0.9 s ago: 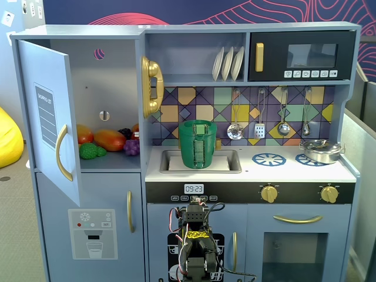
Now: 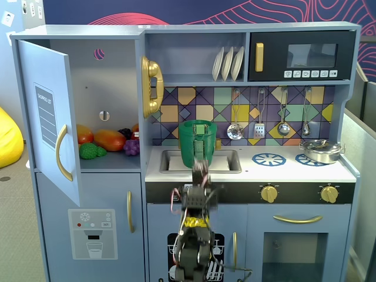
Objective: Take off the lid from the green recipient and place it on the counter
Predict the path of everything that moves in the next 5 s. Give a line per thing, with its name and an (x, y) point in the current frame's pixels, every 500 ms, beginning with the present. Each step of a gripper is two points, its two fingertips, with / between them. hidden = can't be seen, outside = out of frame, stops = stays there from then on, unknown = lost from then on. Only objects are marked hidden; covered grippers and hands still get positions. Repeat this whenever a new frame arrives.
green lid: (198, 127) (198, 127) (198, 127) (198, 127) (198, 127) (204, 113) (242, 115) (264, 145) (268, 155) (268, 159) (268, 162)
black robot gripper: (199, 182)/(203, 182) (197, 158)/(206, 158) (195, 134)/(209, 134) (195, 127)/(210, 127) (195, 127)/(206, 127) (198, 115)/(209, 115) (234, 115)/(244, 117) (255, 142)/(265, 145) (242, 155)/(252, 158) (221, 164)/(231, 167) (200, 190)/(207, 190)

